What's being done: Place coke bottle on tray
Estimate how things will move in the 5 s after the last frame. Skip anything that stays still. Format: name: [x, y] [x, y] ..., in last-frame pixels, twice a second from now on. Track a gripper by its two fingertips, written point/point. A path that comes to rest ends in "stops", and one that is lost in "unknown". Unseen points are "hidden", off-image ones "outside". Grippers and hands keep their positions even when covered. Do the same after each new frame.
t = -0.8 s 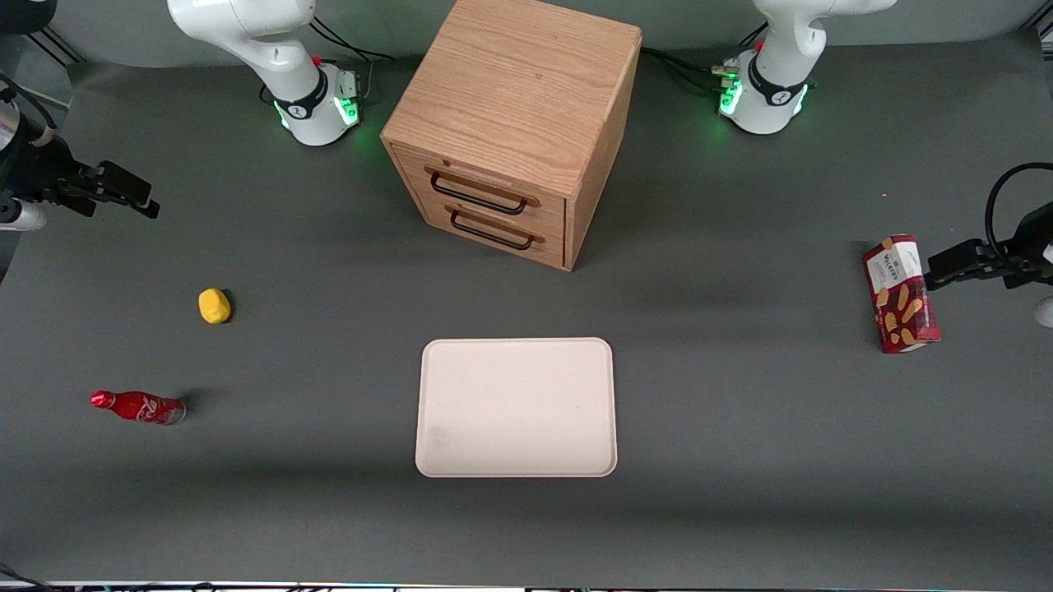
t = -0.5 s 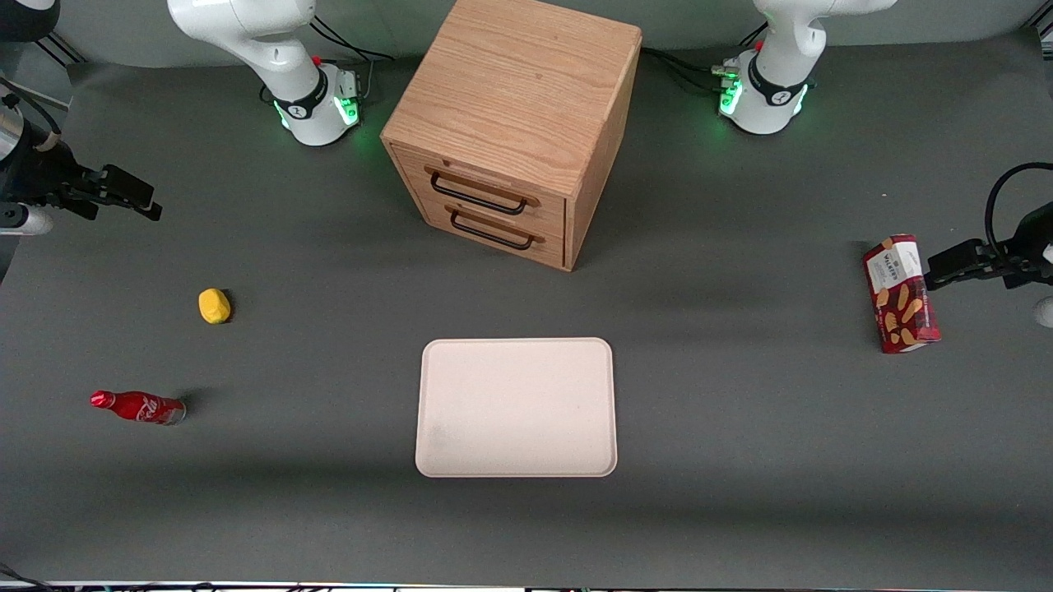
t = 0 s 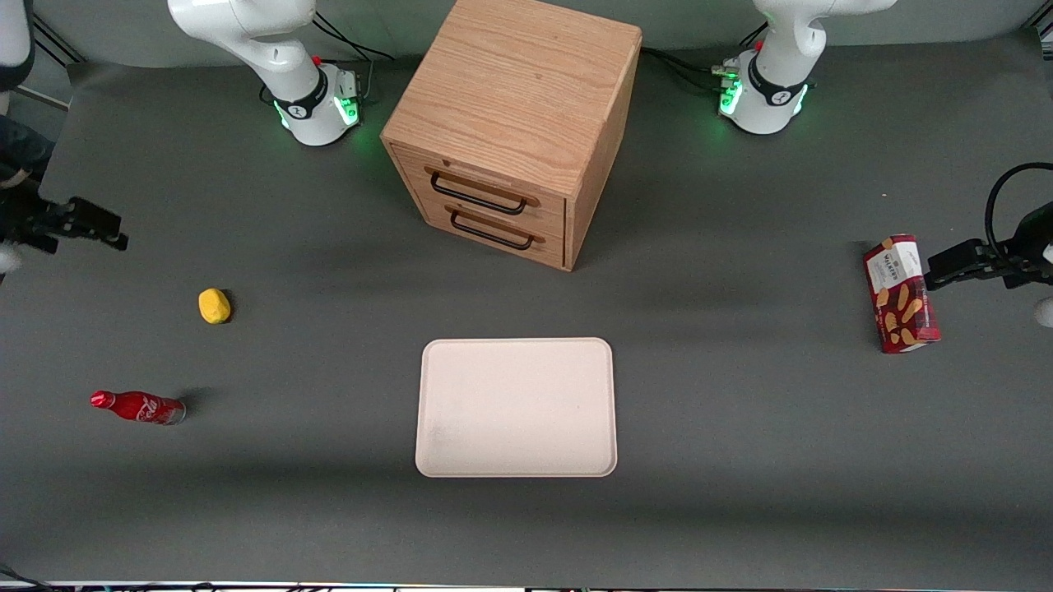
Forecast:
red coke bottle: [142, 406] [142, 406] [142, 406] [142, 406] [142, 406] [142, 406] [126, 402] [113, 384] [218, 395] [332, 424] [408, 443]
gripper: [60, 248]/[124, 245] [36, 346]/[101, 325] [38, 389]/[94, 364] [72, 411]/[121, 387] [84, 413]/[126, 392] [104, 406]/[121, 398] [92, 404]/[108, 395] [57, 379]/[78, 370] [157, 376]/[178, 370] [316, 406]/[337, 403] [379, 439]/[397, 436]

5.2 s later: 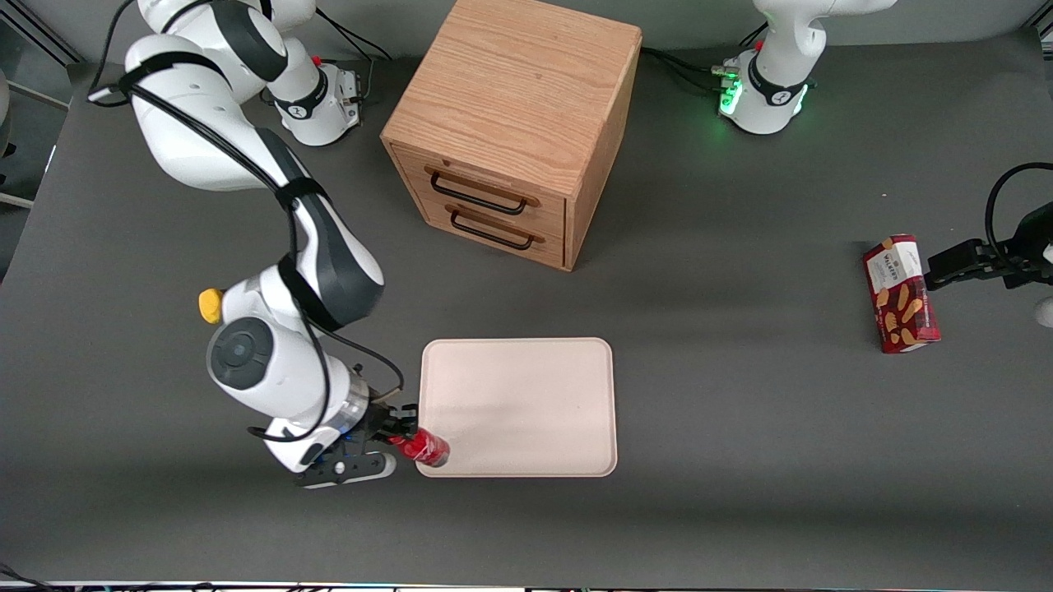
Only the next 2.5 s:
gripper: [393, 439]/[411, 435] [402, 433]/[419, 430] [396, 432]/[425, 426] [377, 435]/[428, 426] [319, 407]/[373, 409] [209, 320]/[263, 330]

